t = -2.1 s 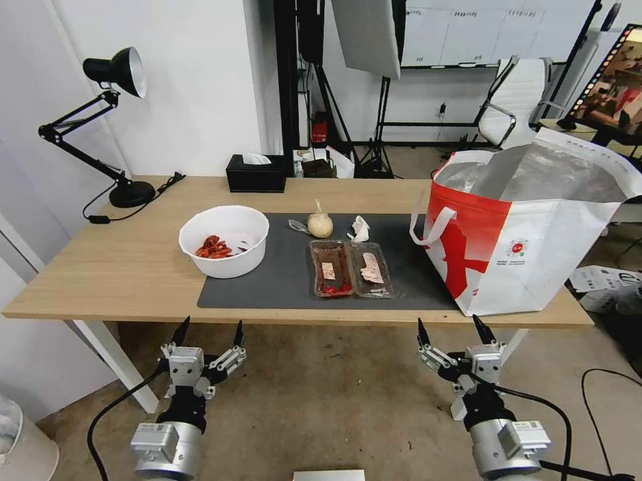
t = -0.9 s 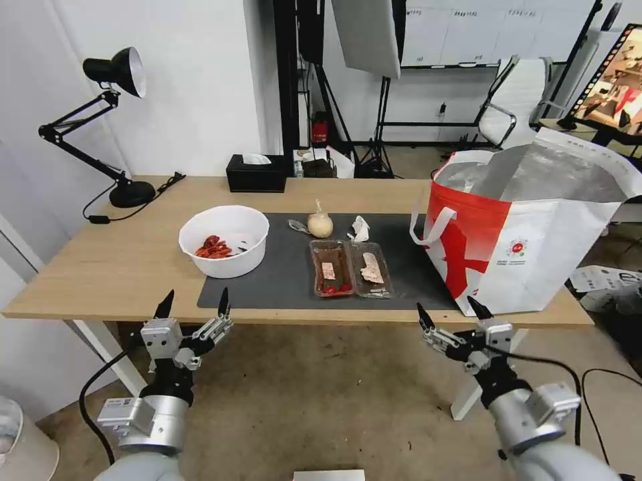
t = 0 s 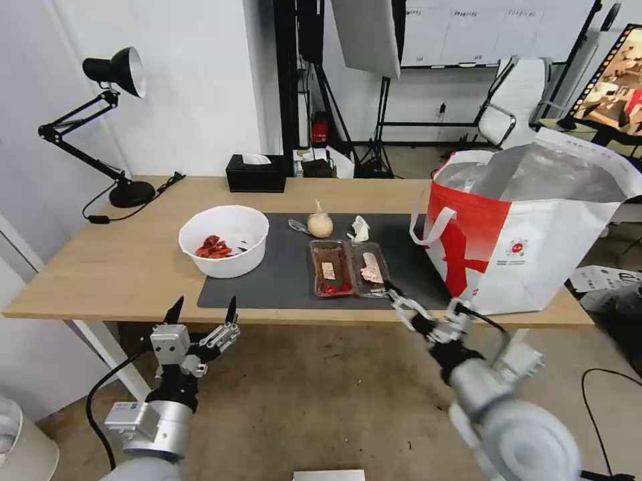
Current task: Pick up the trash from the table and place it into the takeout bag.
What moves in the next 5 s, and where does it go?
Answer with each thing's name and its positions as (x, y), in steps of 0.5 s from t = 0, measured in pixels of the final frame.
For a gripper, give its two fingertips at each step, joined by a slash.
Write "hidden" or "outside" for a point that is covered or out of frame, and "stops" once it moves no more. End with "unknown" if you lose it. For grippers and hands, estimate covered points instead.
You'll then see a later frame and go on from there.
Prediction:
clear plastic clamshell box: (350, 270) (350, 269) (347, 268) (343, 266) (338, 264) stops
robot's left gripper: (180, 300)/(234, 299) (170, 308)/(224, 305) (160, 312)/(216, 307) (160, 311)/(216, 307) (158, 311)/(214, 307) (154, 312)/(211, 307) (152, 308)/(209, 303) (175, 304)/(227, 301) (215, 294)/(255, 288) (260, 286)/(291, 276) (286, 277)/(314, 265)
robot's right gripper: (413, 302)/(386, 283) (362, 298)/(345, 269) (347, 296)/(330, 266) (355, 296)/(338, 265) (379, 270)/(354, 246) (348, 275)/(322, 253) (349, 240)/(322, 225) (337, 229)/(328, 237) (329, 238)/(329, 238) (336, 241)/(336, 242) (339, 246)/(339, 246)

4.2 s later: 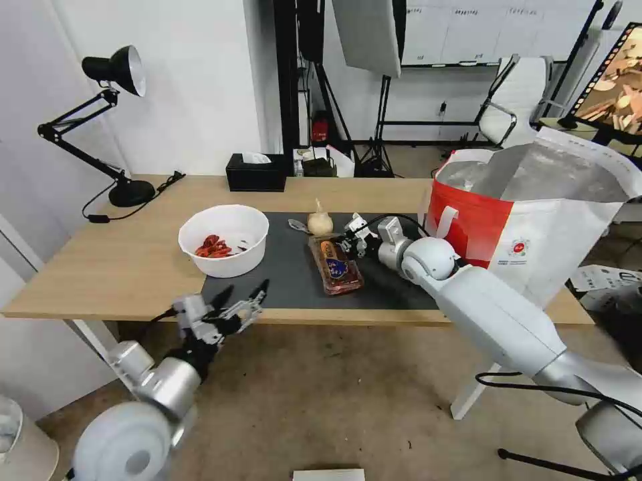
clear plastic clamshell box: (335, 265) (335, 265) (335, 265) (335, 264) (336, 264) (336, 264) (328, 248) (304, 199) (412, 119) (510, 114) (537, 164)
robot's left gripper: (231, 288)/(268, 281) (277, 280)/(305, 270) (293, 275)/(321, 262) (307, 274)/(334, 259) (317, 275)/(340, 262) (325, 270)/(333, 266) (325, 264)/(325, 264) (289, 211)/(289, 211) (379, 123)/(379, 123) (506, 131)/(506, 131) (510, 150)/(513, 153)
robot's right gripper: (333, 239)/(333, 239) (338, 244)/(338, 244) (339, 247)/(339, 248) (342, 249)/(341, 249) (340, 250)/(340, 250) (340, 251)/(340, 252) (340, 207)/(337, 208) (391, 230)/(367, 234) (424, 266)/(381, 278) (439, 276)/(395, 288) (447, 280)/(402, 291)

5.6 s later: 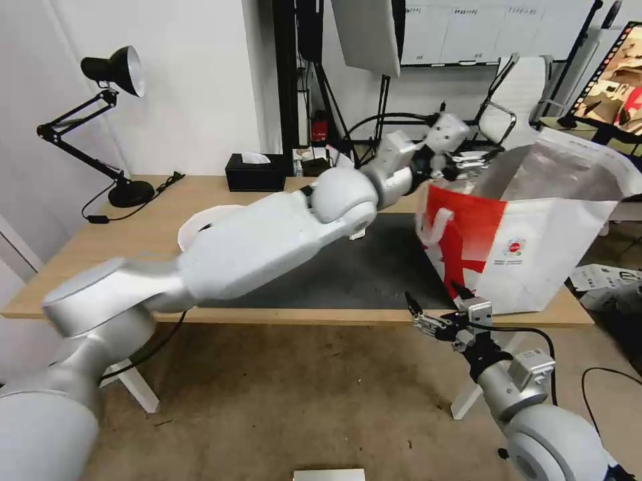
robot's left gripper: (464, 121)/(495, 150) (293, 181)/(336, 211) (224, 287)/(271, 304) (217, 309)/(265, 323) (215, 313)/(263, 326) (218, 318)/(266, 332) (210, 308)/(259, 321) (197, 305)/(247, 315) (191, 308)/(241, 317) (189, 304)/(240, 312) (187, 299)/(239, 307)
robot's right gripper: (455, 282)/(409, 293) (487, 275)/(433, 284) (494, 294)/(440, 299) (475, 329)/(425, 335) (470, 327)/(421, 334) (467, 326)/(418, 333) (419, 289)/(379, 299) (383, 253)/(344, 259) (387, 218)/(349, 215) (385, 216)/(350, 212) (382, 220)/(348, 221)

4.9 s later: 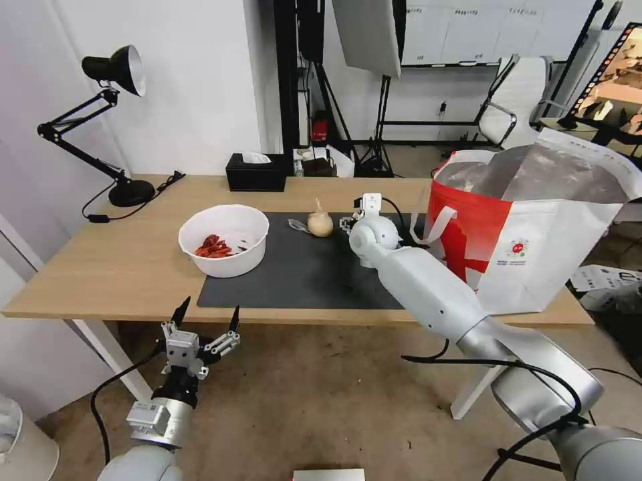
crumpled white tissue: hidden hidden hidden hidden hidden (398, 159) (478, 130) hidden hidden hidden hidden
robot's left gripper: (187, 299)/(238, 307) (187, 299)/(238, 307) (188, 299)/(239, 307) (187, 297)/(239, 305) (187, 296)/(239, 303) (186, 296)/(238, 304) (187, 297)/(239, 305) (189, 296)/(241, 305) (187, 295)/(240, 304) (187, 290)/(241, 299) (172, 296)/(229, 303)
robot's right gripper: (382, 219)/(348, 219) (377, 224)/(343, 225) (371, 225)/(348, 225) (361, 227)/(357, 227) (364, 221)/(364, 221) (390, 181)/(390, 181) (501, 122)/(501, 122) (521, 156)/(513, 156) (533, 152)/(491, 150) (456, 185)/(408, 190) (421, 269)/(378, 288)

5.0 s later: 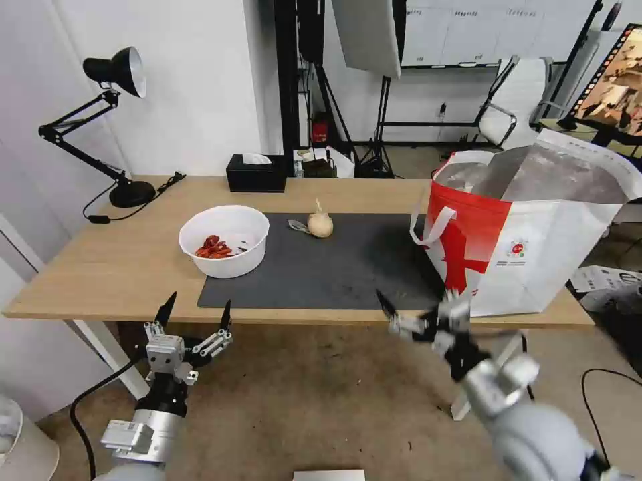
small beige plastic-wrapped bundle: (318, 223) (318, 223) (318, 223) (318, 223) (318, 223) (318, 223) (319, 223) (324, 219) (328, 216) (363, 179) (458, 139)
robot's left gripper: (172, 296)/(229, 303) (180, 304)/(236, 312) (181, 306)/(236, 314) (196, 302)/(249, 312) (188, 305)/(241, 314) (178, 310)/(233, 317) (178, 311)/(232, 318) (178, 311)/(232, 318) (178, 311)/(232, 318) (180, 310)/(234, 317) (186, 310)/(240, 318)
robot's right gripper: (421, 269)/(378, 288) (437, 321)/(392, 331) (436, 321)/(391, 330) (410, 271)/(369, 280) (365, 218)/(329, 227) (336, 201)/(303, 211) (338, 213)/(305, 221) (336, 218)/(308, 224) (330, 219)/(317, 222) (357, 173)/(355, 173) (482, 125)/(478, 125)

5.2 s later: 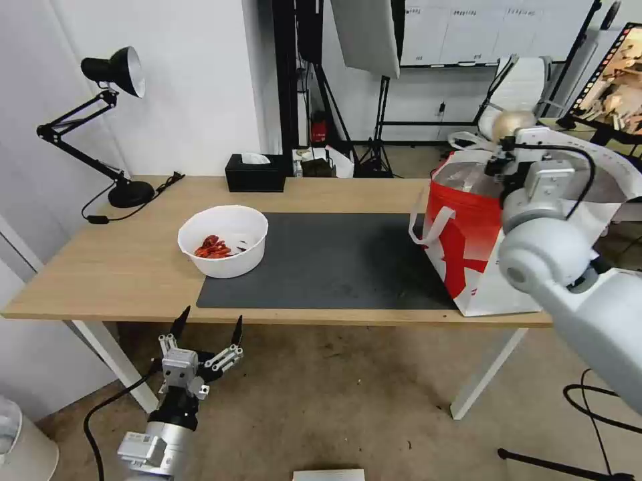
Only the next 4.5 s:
small beige plastic-wrapped bundle: (508, 128) (511, 159) hidden hidden hidden hidden hidden hidden hidden hidden
robot's left gripper: (187, 310)/(241, 318) (186, 309)/(242, 318) (186, 307)/(242, 316) (183, 302)/(240, 311) (167, 302)/(228, 309) (175, 303)/(234, 310) (178, 304)/(235, 311) (177, 305)/(234, 312) (176, 303)/(233, 310) (164, 282)/(220, 285)
robot's right gripper: (516, 138)/(512, 138) (525, 158)/(501, 159) (544, 163)/(488, 164) (536, 151)/(477, 150) (452, 205)/(407, 215) (473, 296)/(426, 304) (464, 313)/(420, 319) stops

